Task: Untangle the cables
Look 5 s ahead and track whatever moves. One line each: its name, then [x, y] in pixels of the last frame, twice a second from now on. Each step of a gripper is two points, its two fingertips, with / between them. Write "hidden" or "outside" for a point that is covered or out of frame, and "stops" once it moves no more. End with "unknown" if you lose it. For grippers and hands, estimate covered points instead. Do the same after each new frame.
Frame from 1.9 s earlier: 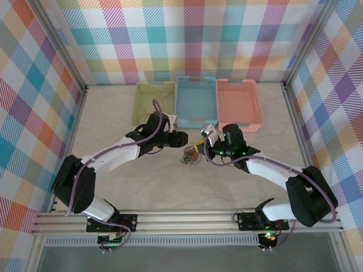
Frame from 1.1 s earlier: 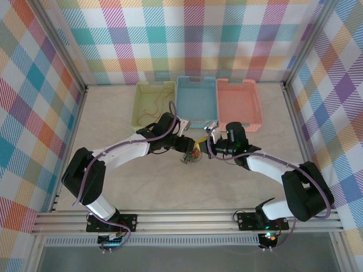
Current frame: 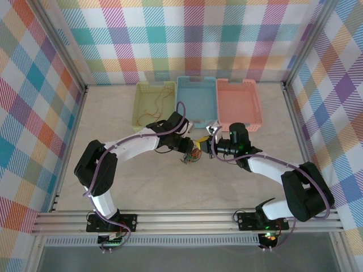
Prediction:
black cable: [192, 153] [191, 152] [188, 151] [195, 154] [200, 155] [200, 151] [199, 144] [194, 140] [187, 139] [183, 147] [183, 149]
green cable: [191, 155] [191, 155] [190, 155] [196, 156] [200, 157] [202, 153] [205, 154] [203, 148] [195, 141] [179, 171] [168, 192]
orange cable: [193, 154] [193, 154] [192, 154] [198, 155] [203, 155] [204, 152] [206, 153] [206, 148] [200, 141] [181, 167] [168, 186]
dark brown cable: [190, 155] [190, 155] [189, 156] [195, 157] [200, 158] [201, 154] [202, 155] [201, 149] [195, 140] [179, 170] [168, 191]
robot's left gripper: [187, 147]/[191, 149] [188, 148]/[189, 148] [190, 141]/[190, 141] [196, 142]/[196, 142] [202, 144]/[202, 144] [202, 143]/[202, 143] [196, 140]/[196, 140] [188, 136]/[188, 136] [176, 133]/[176, 134] [171, 134]/[171, 134] [185, 125]/[185, 125]
robot's right gripper: [197, 143]/[197, 142] [197, 142]/[197, 142] [196, 143]/[199, 140] [197, 142]/[201, 138] [198, 142]/[202, 139] [199, 140]/[204, 137] [201, 140]/[206, 138] [202, 140]/[207, 138] [202, 139]/[206, 138] [200, 142]/[205, 139] [189, 155]/[192, 145]

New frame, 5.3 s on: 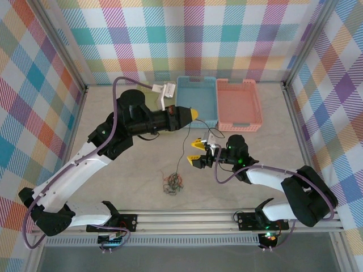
black cable: [193, 139] [204, 134] [214, 131] [213, 133] [210, 134] [206, 130] [203, 119] [193, 104] [173, 90] [136, 92] [173, 124]
green cable: [173, 184] [187, 170] [193, 158] [197, 155] [196, 154] [196, 152] [196, 152] [196, 150] [196, 149] [198, 150] [199, 151]
orange cable: [172, 181] [191, 171] [199, 165] [201, 163] [200, 163] [198, 163] [196, 163] [194, 162] [192, 162] [195, 163] [197, 162]
dark brown cable: [173, 184] [188, 170] [194, 159] [199, 156] [197, 155] [196, 154] [196, 153] [195, 152] [194, 151] [197, 152] [197, 152]
robot's left gripper: [198, 114]/[198, 114] [213, 114]/[213, 114] [219, 110]/[219, 110] [223, 116]/[223, 116] [217, 119]/[217, 119] [207, 114]/[207, 114] [197, 94]/[197, 94] [178, 69]/[178, 69] [151, 53]/[151, 53] [134, 52]/[135, 52] [168, 111]/[168, 111]
robot's right gripper: [187, 157]/[191, 145] [187, 157]/[191, 146] [189, 148]/[192, 143] [190, 148]/[194, 143] [191, 147]/[194, 143] [192, 145]/[195, 142] [193, 144]/[196, 142] [194, 143]/[196, 141] [194, 143]/[196, 141] [195, 144]/[198, 142] [194, 145]/[200, 140]

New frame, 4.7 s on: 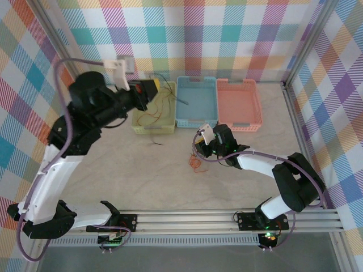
black cable: [161, 102] [183, 143] [183, 144] [183, 144] [183, 143] [183, 143] [179, 116] [187, 88] [200, 82] [198, 96] [197, 102]
robot's left gripper: [157, 80]/[157, 80] [172, 125]/[172, 125] [171, 129]/[172, 129] [172, 131]/[173, 131] [174, 131]/[174, 131] [172, 132]/[172, 132] [171, 94]/[171, 94] [181, 60]/[182, 60] [195, 45]/[195, 45] [193, 83]/[198, 82] [177, 104]/[188, 101]
robot's right gripper: [195, 144]/[198, 142] [195, 146]/[202, 140] [193, 152]/[199, 142] [191, 152]/[197, 141] [194, 142]/[194, 141] [199, 137]/[205, 133] [207, 135]/[216, 132] [208, 135]/[216, 133] [206, 136]/[214, 133] stops

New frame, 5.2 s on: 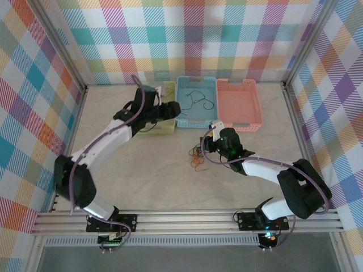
green cable: [200, 150] [199, 150] [197, 150] [193, 150] [193, 150] [193, 150] [193, 151] [195, 147] [199, 142] stops
orange cable: [197, 160] [197, 160] [196, 160] [193, 159] [191, 160] [186, 162] [182, 163] [183, 159] [181, 156] [179, 155] [175, 153]
dark brown cable: [197, 151] [197, 151] [195, 151] [193, 151] [192, 151] [190, 152] [188, 152] [187, 149] [185, 148] [182, 146] [178, 145]
robot's left gripper: [169, 111]/[179, 109] [167, 141]/[176, 139] [169, 137]/[177, 136] [173, 143]/[182, 142] [182, 148]/[193, 147] [184, 150]/[192, 149] [181, 151]/[186, 150] [179, 150]/[180, 150] [175, 148]/[176, 148] [171, 144]/[172, 144] [169, 142]/[169, 141]
robot's right gripper: [202, 137]/[210, 134] [200, 140]/[208, 137] [199, 143]/[203, 141] [199, 143]/[199, 143] [196, 141]/[197, 141] [197, 142]/[198, 142] [200, 142]/[200, 142] [207, 138]/[208, 138] [216, 136]/[217, 136] [224, 136]/[224, 136] [224, 137]/[224, 137]

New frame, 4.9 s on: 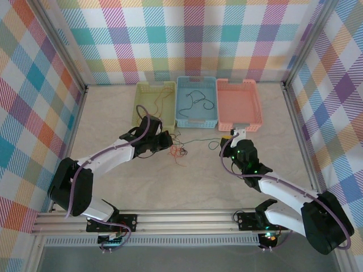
green cable: [200, 142] [195, 142] [190, 138] [192, 137] [194, 139] [185, 144] [186, 138] [185, 143] [182, 143] [182, 137] [182, 136]
orange cable: [176, 153] [172, 154] [170, 152] [170, 152] [167, 150] [158, 149] [155, 151] [158, 154] [157, 154] stops
dark brown cable: [179, 144] [175, 146] [173, 144] [173, 144] [169, 142] [160, 138] [157, 140] [159, 143] [158, 142] stops
robot's left gripper: [169, 142]/[170, 141] [165, 142]/[166, 142] [164, 141]/[164, 141] [166, 141]/[166, 140] [161, 135]/[161, 135] [149, 134]/[149, 133] [148, 135]/[149, 135] [151, 139]/[152, 139] [149, 141]/[149, 140] stops
robot's right gripper: [224, 137]/[224, 137] [217, 136]/[217, 136] [207, 138]/[216, 136] [209, 138]/[216, 137] [217, 137]/[222, 136] [222, 138]/[226, 138] [218, 137]/[225, 136] [206, 136]/[214, 134] [201, 138]/[209, 136] [197, 139]/[205, 137] [198, 133]/[207, 131]

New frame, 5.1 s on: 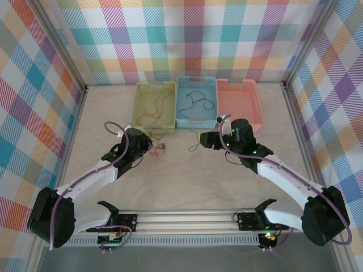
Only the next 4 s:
green cable: [182, 135] [182, 135] [181, 134] [180, 132] [184, 131] [190, 132] [177, 146] [182, 149] [187, 152]
robot's right gripper: [199, 136]/[207, 135] [190, 157]/[198, 158] [189, 149]/[197, 151] [191, 145]/[194, 145] [204, 142]/[205, 142] [229, 132]/[229, 132] [221, 133]/[230, 133] [195, 136]/[204, 132] [183, 139]/[192, 132]

